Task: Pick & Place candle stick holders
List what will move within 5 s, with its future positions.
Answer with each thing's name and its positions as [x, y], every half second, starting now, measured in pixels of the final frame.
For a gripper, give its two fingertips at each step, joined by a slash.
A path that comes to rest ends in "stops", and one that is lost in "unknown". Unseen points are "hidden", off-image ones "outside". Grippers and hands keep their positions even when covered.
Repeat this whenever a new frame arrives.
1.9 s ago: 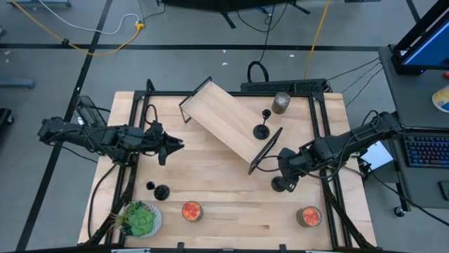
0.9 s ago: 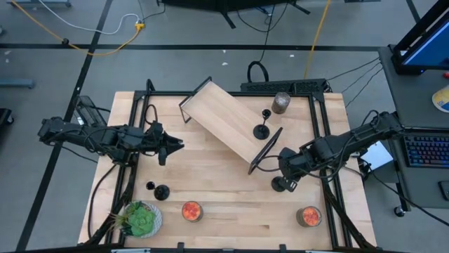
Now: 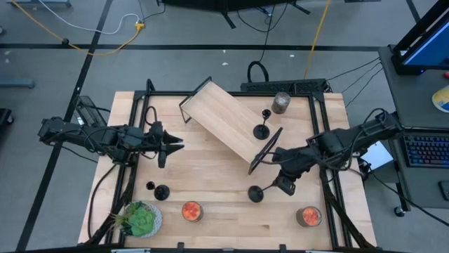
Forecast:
black candlestick holder: [265, 190] [250, 179] [252, 154] [253, 140] [252, 141] [252, 141] [252, 140] stops
robot's right gripper: [276, 182]/[276, 182] [263, 173]/[264, 173] [264, 147]/[264, 147] [262, 135]/[263, 134] [262, 135]/[262, 135] [262, 133]/[262, 133] [262, 135]/[263, 134] [263, 133]/[263, 132] stops

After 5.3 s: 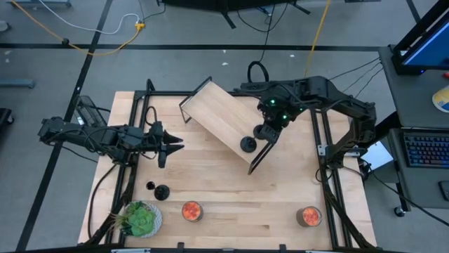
robot's left gripper: [184, 141]/[185, 146] [184, 141]/[185, 146] [184, 141]/[185, 146] [183, 138]/[184, 144] [183, 138]/[184, 142] [175, 140]/[177, 145] [154, 159]/[158, 163] [147, 169]/[152, 172] [146, 170]/[151, 173] [144, 176]/[150, 178] [140, 174]/[147, 177]
robot's right gripper: [263, 132]/[265, 129] [260, 130]/[262, 127] [270, 122]/[272, 119] [281, 119]/[282, 119] [280, 125]/[280, 125] [283, 128]/[283, 128] [286, 129]/[286, 129] [286, 131]/[286, 131] [289, 138]/[289, 138] [286, 141]/[286, 141] [287, 141]/[287, 141]

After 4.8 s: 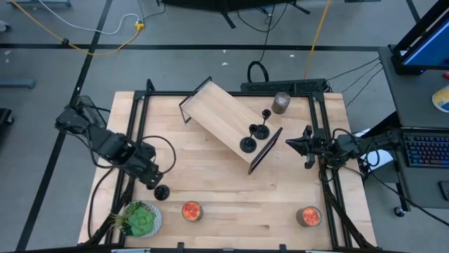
robot's left gripper: [141, 175]/[147, 178] [136, 178]/[145, 182] [140, 180]/[150, 185] [140, 183]/[152, 187] [142, 184]/[156, 189] [141, 181]/[157, 187] [146, 181]/[161, 186] [144, 185]/[159, 191] [145, 183]/[160, 189] [146, 182]/[161, 189] [149, 183]/[159, 188]

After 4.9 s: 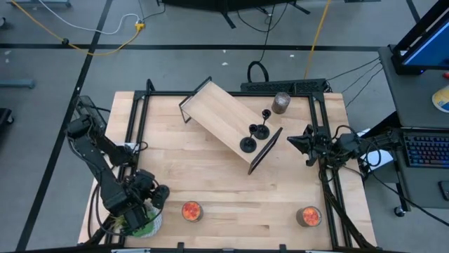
black candlestick holder: [159, 191] [162, 187] [164, 187] [164, 191] [166, 194] [168, 197] stops
robot's left gripper: [148, 183]/[159, 189] [153, 182]/[159, 186] [157, 182]/[160, 183] [159, 177]/[162, 179] [162, 175]/[162, 175] [161, 172]/[162, 174] [160, 188]/[164, 191] [155, 191]/[161, 196] [156, 188]/[163, 193] [157, 188]/[164, 192] [161, 189]/[162, 190]

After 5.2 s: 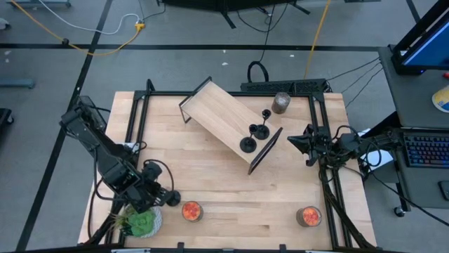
black candlestick holder: [168, 197] [170, 185] [180, 159] [199, 136] [217, 125] [231, 119] [234, 119] [235, 120] stops
robot's left gripper: [161, 188]/[161, 189] [161, 179]/[162, 179] [165, 152]/[165, 152] [186, 128]/[186, 128] [206, 116]/[207, 117] [219, 108]/[219, 109] [223, 110]/[223, 110] [224, 110]/[224, 111] [224, 110]/[225, 111] [224, 109]/[226, 111] [227, 107]/[230, 109]

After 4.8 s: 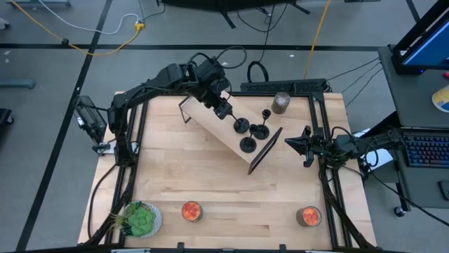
robot's left gripper: [226, 107]/[229, 110] [230, 105]/[233, 107] [230, 103]/[232, 105] [195, 107]/[197, 110] [182, 133]/[185, 136] [187, 166]/[188, 171] [190, 183]/[191, 187] [186, 190]/[188, 194] [188, 191]/[191, 202] [188, 195]/[191, 206] [190, 197]/[193, 207]

